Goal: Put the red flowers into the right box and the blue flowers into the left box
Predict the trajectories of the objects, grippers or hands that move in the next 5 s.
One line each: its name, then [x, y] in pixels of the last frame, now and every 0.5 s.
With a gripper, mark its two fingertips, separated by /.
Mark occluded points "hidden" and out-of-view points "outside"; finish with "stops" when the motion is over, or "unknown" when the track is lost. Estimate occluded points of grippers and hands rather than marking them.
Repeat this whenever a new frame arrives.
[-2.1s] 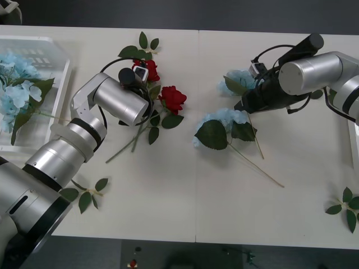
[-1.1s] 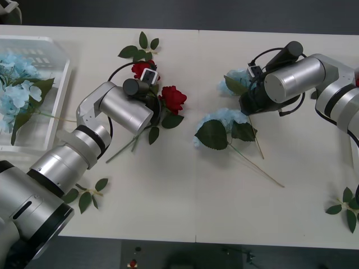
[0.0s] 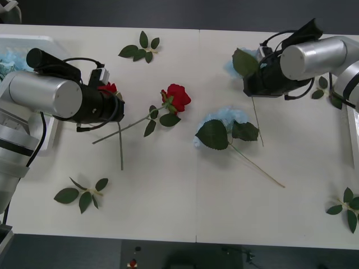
red rose with dark leaves: [149, 114] [147, 119] stops
blue hydrangea: [248, 89] [265, 61] [271, 48] [247, 46] [214, 49] [195, 54] [192, 58] [187, 55] [176, 48] [151, 38] [70, 20]
robot's left gripper: [118, 113]/[118, 113] [125, 111]/[106, 113] [139, 111]/[114, 111] [123, 104]/[111, 94] [126, 122]/[126, 105] [164, 147]/[158, 126] [199, 135]/[185, 117] [205, 122]/[200, 117] [202, 119]/[202, 119] [177, 102]/[177, 101] [96, 78]/[96, 78]
robot's right gripper: [250, 92]/[250, 92] [268, 65]/[268, 65] [268, 59]/[269, 59] [242, 58]/[242, 58] [197, 61]/[197, 61] [183, 64]/[183, 64] [182, 67]/[182, 67] [182, 67]/[182, 67] [182, 67]/[182, 67] [179, 69]/[184, 65] [225, 98]/[231, 89]

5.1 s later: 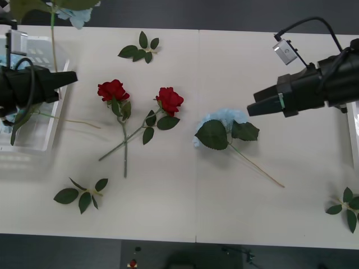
red rose: [117, 123] [117, 123] [117, 123] [117, 123] [117, 123] [117, 123] [117, 123] [117, 123] [118, 122] [123, 119] [128, 121]
red rose with dark leaves: [147, 121] [147, 121] [147, 121] [147, 121] [147, 121] [147, 121] [147, 121] [147, 121] [147, 120] [147, 120] [152, 127]
blue hydrangea: [54, 17] hidden [15, 78] stops
blue hydrangea with dark leaves: [234, 141] [234, 141] [234, 141] [234, 141] [234, 141] [231, 140] [227, 138] [226, 111] [226, 77] [213, 49] [211, 48]
robot's left gripper: [74, 75]/[74, 75] outside outside [22, 97]/[0, 88] [98, 105]/[70, 102] [129, 115]/[99, 110] [131, 115]/[102, 112] [126, 111]/[99, 108] [124, 109]/[112, 108] [124, 105]/[124, 105] [124, 93]/[117, 93]
robot's right gripper: [248, 110]/[254, 98] [269, 158]/[285, 140] [242, 153]/[262, 135] [231, 159]/[251, 141] [224, 159]/[244, 141] [231, 152]/[236, 148] [230, 148]/[230, 148] [242, 131]/[242, 131] [225, 89]/[225, 89] [202, 57]/[203, 57] [203, 59]/[203, 59]

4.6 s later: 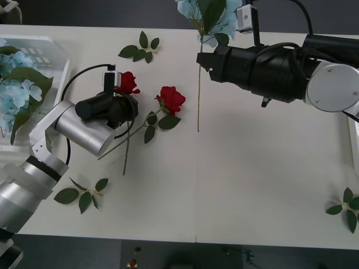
red rose with dark leaves: [148, 120] [153, 129] stops
blue hydrangea with dark leaves: [207, 45] [212, 49] [203, 49] [195, 50] [191, 52] [185, 51] [172, 48] [158, 45] [73, 30] [4, 24] [14, 62]
robot's left gripper: [127, 103]/[127, 103] [124, 93]/[112, 93] [143, 105]/[116, 105] [124, 104]/[110, 87] [194, 104]/[190, 100] [198, 97]/[196, 97] [199, 83]/[199, 83] [168, 78]/[168, 78] [82, 57]/[82, 57] outside outside
robot's right gripper: [199, 56]/[199, 56] [206, 54]/[206, 54] [203, 58]/[203, 57] [192, 59]/[192, 59] [188, 61]/[188, 61] [188, 61]/[188, 61] [190, 58]/[190, 58] [188, 62]/[191, 57] [197, 68]/[200, 60] [267, 89]/[255, 73] [262, 123]/[253, 99]

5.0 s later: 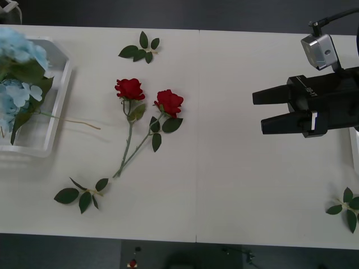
red rose: [130, 122] [130, 122] [130, 122] [130, 122] [130, 122] [130, 121] [131, 119] [122, 110] [116, 109] [121, 120] [121, 120]
blue hydrangea with dark leaves: [14, 62] [43, 92] stops
robot's left gripper: outside outside [88, 100]/[68, 89] [136, 108]/[110, 104] [138, 112]/[111, 104] [132, 121]/[111, 115] [128, 117]/[128, 117] [122, 93]/[121, 93] [121, 96]/[110, 96] [129, 103]/[102, 101] [133, 106]/[109, 92]
robot's right gripper: [262, 123]/[253, 99] [254, 121]/[249, 96] [249, 118]/[245, 95] [248, 116]/[245, 93] stops

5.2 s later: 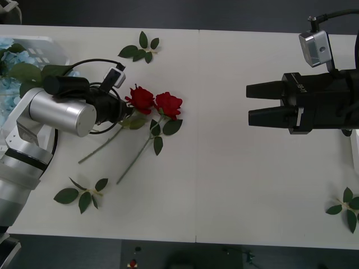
red rose: [121, 120] [121, 121] [123, 122] [126, 127] [117, 109] [108, 85] [155, 77] [188, 61] [192, 57] [195, 54] [198, 52]
robot's left gripper: [130, 109]/[106, 94] [136, 119]/[113, 103] [147, 125]/[125, 110] [141, 116]/[137, 113] [135, 99]/[135, 99] [116, 68]/[116, 68] [164, 61]/[164, 61] [199, 34]/[199, 34] [209, 17]/[208, 17] [206, 16]/[206, 16] [205, 16]/[205, 16]
robot's right gripper: [248, 114]/[246, 92] [248, 114]/[246, 92] [248, 114]/[246, 92] [248, 114]/[246, 92] [248, 114]/[246, 91] [248, 114]/[246, 91] [248, 114]/[246, 91] [246, 119]/[244, 95] [221, 127]/[223, 100] [201, 127]/[206, 100] [193, 125]/[198, 110]

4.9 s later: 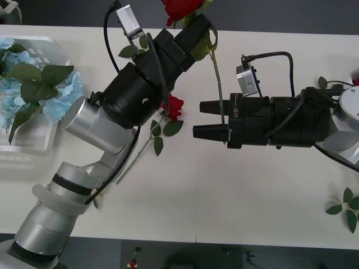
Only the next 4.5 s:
red rose: [198, 52] [198, 52] [198, 52] [255, 50] [312, 48] hidden hidden hidden hidden hidden
red rose with dark leaves: [154, 133] [154, 133] [154, 133] [154, 133] [154, 133] [154, 133] [154, 133] [154, 133] [163, 128] [153, 91]
robot's left gripper: [205, 16]/[205, 16] [205, 15]/[205, 16] [199, 22]/[193, 28] [149, 102]/[143, 94] [161, 111]/[144, 96] [168, 118]/[145, 107] [173, 129]/[150, 116] [167, 129]/[156, 123] [162, 125]/[162, 125] [165, 75]/[165, 75]
robot's right gripper: [193, 128]/[198, 108] [196, 117]/[196, 117] [195, 116]/[195, 116] [241, 108]/[241, 108] [352, 115]/[353, 115] outside outside outside [339, 125]/[358, 126] [269, 113]/[273, 92]

